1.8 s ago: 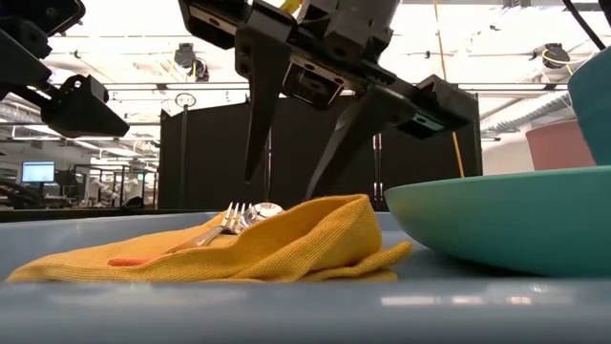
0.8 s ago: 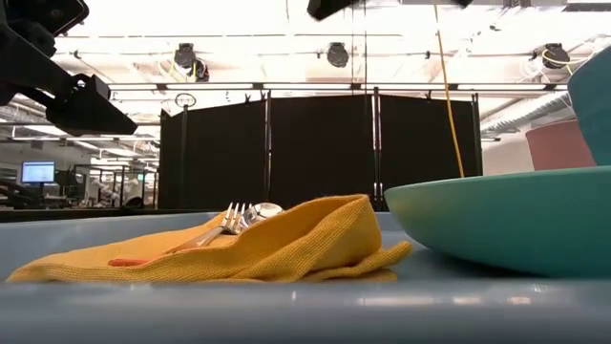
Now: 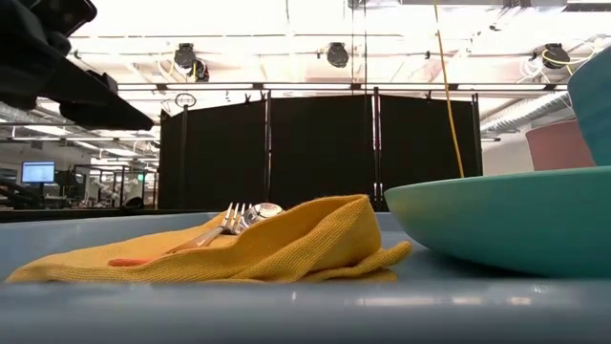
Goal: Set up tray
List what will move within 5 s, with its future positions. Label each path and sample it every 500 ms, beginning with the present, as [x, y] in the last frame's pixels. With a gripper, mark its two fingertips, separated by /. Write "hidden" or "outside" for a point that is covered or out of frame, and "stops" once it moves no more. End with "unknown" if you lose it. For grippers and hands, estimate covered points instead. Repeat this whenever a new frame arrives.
blue bowl: [596, 111] [596, 111] [596, 111] [596, 111] [585, 115] [566, 121] [551, 125] [546, 126] stops
robot's left gripper: [155, 125]/[116, 99] [174, 134]/[159, 110] [175, 137]/[158, 112] [174, 139]/[155, 111] [174, 139]/[155, 112] [174, 139]/[155, 112] [174, 139]/[155, 112] [175, 136]/[155, 110] [175, 81]/[103, 15] [197, 44]/outside [233, 73]/[180, 29]
robot's right gripper: outside outside outside outside outside [543, 174]/[543, 174] [491, 165]/[491, 165] [489, 124]/[489, 124] outside [381, 12]/[381, 12] [381, 58]/[381, 58]

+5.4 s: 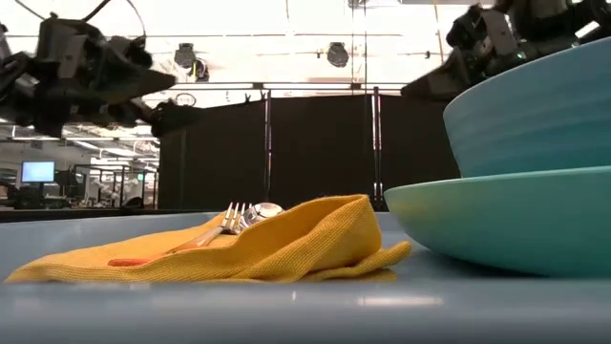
robot's left gripper: [211, 113]/[178, 81] [202, 105]/[166, 71] [188, 103]/[152, 70] [167, 111]/[131, 83] [168, 120]/[140, 93] stops
robot's right gripper: [399, 91]/[399, 91] [437, 87]/[437, 87] [456, 94]/[456, 94] [464, 110]/[464, 110] [467, 110]/[467, 110] [464, 106]/[464, 106] [464, 101]/[464, 101] stops

